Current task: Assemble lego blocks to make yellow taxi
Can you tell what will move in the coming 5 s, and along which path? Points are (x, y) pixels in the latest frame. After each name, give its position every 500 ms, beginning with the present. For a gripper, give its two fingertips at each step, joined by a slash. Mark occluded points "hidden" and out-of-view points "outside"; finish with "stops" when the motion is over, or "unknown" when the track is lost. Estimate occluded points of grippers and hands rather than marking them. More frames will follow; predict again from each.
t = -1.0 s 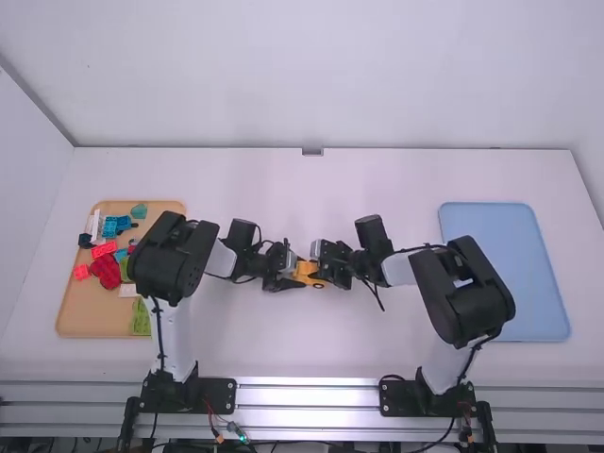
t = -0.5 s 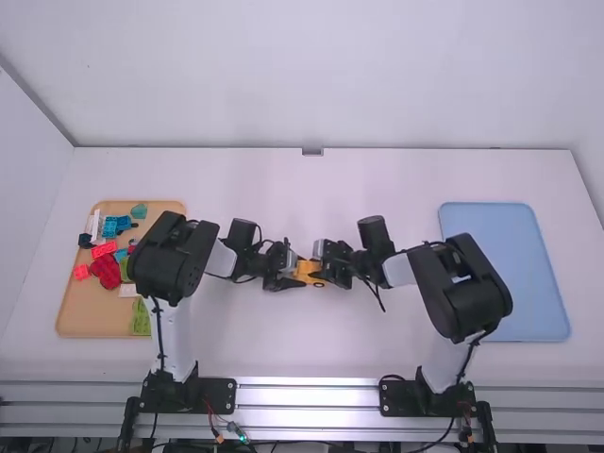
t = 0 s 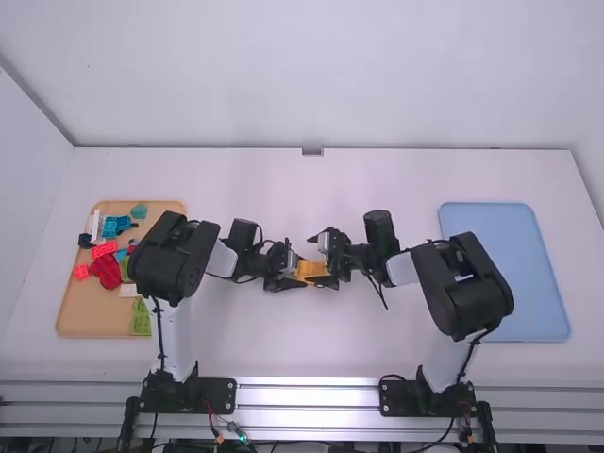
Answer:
yellow lego taxi: (310, 273) (310, 269) (311, 266) (311, 264) (311, 264) (318, 262) (416, 242) (487, 244) (485, 263) hidden hidden
robot's left gripper: (307, 264)/(307, 284) (307, 248)/(309, 281) (295, 246)/(303, 278) (250, 210)/(281, 234) (197, 206)/(241, 214) (199, 203)/(243, 210) (219, 183)/(260, 189) (223, 180)/(263, 185) (222, 183)/(262, 189) (204, 185)/(248, 193) (175, 196)/(217, 202)
robot's right gripper: (307, 277)/(309, 241) (329, 282)/(336, 249) (316, 275)/(322, 241) (309, 274)/(313, 241) (310, 273)/(313, 247) (309, 271)/(312, 252) (406, 227)/(422, 213) (483, 248)/(504, 249) (465, 249)/(501, 253) (425, 221)/(467, 209) (402, 215)/(440, 199)

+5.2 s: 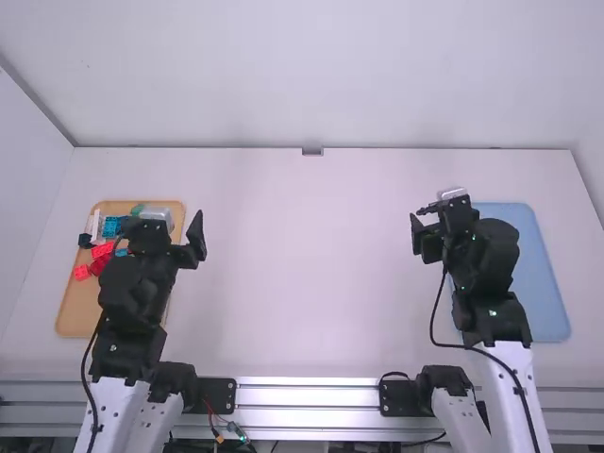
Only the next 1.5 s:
robot's left gripper: (163, 210)/(200, 213) (178, 245)/(197, 246) (192, 258)/(197, 259) (195, 259)/(195, 259)
robot's right gripper: (412, 215)/(448, 204) (433, 230)/(453, 230) (431, 257)/(436, 257) (433, 259)/(433, 259)

